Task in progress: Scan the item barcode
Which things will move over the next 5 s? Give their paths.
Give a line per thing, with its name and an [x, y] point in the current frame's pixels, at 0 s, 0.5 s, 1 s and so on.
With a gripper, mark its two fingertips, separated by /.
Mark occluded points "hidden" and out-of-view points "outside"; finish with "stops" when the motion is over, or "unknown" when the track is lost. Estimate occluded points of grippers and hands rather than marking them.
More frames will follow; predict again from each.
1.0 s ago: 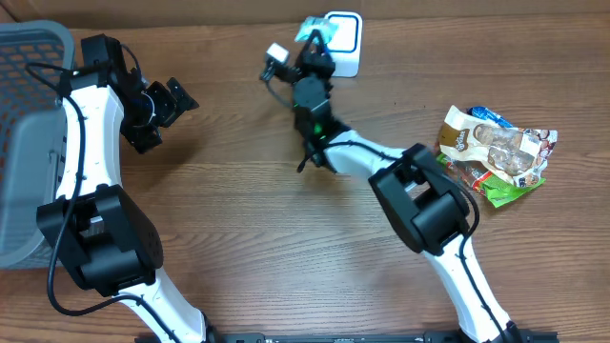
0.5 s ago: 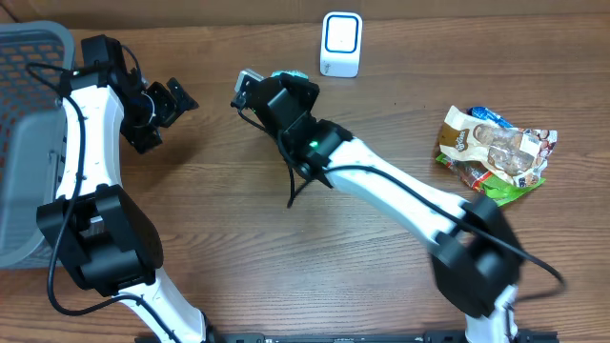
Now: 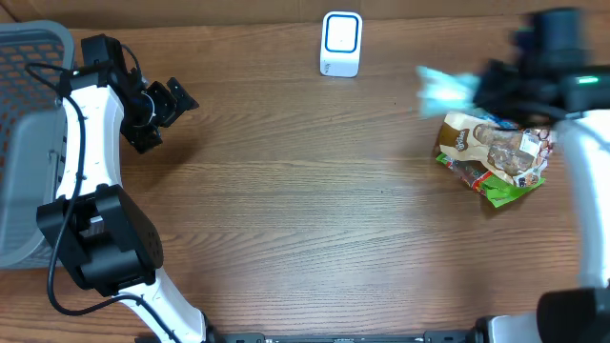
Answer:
light teal packet: [448, 91] [541, 165] [558, 188] stops
robot's left gripper: [163, 139]/[194, 107] [163, 139]/[194, 107] [163, 139]/[194, 107] [163, 139]/[193, 107] [163, 139]/[193, 107] [163, 139]/[193, 107] [163, 139]/[194, 107] [163, 139]/[193, 107] [163, 139]/[193, 107] [155, 114]/[193, 84] [158, 133]/[212, 135]
robot's right gripper: [472, 95]/[472, 95] [561, 159]/[569, 176] [547, 129]/[560, 153] [482, 145]/[533, 156] [535, 135]/[608, 141] [509, 156]/[573, 159] [477, 184]/[531, 186] [471, 189]/[522, 192] stops

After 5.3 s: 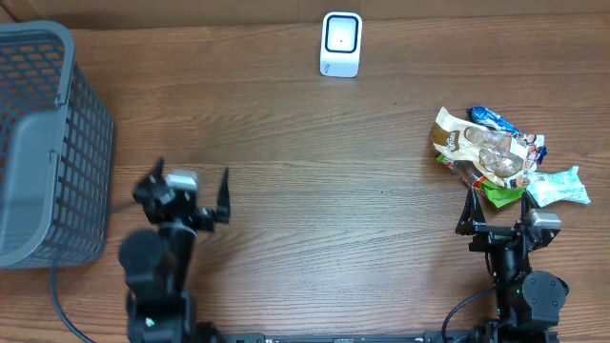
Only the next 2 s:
robot's left gripper: [169, 164]/[223, 172] [182, 200]/[232, 206] [177, 198]/[229, 203] stops

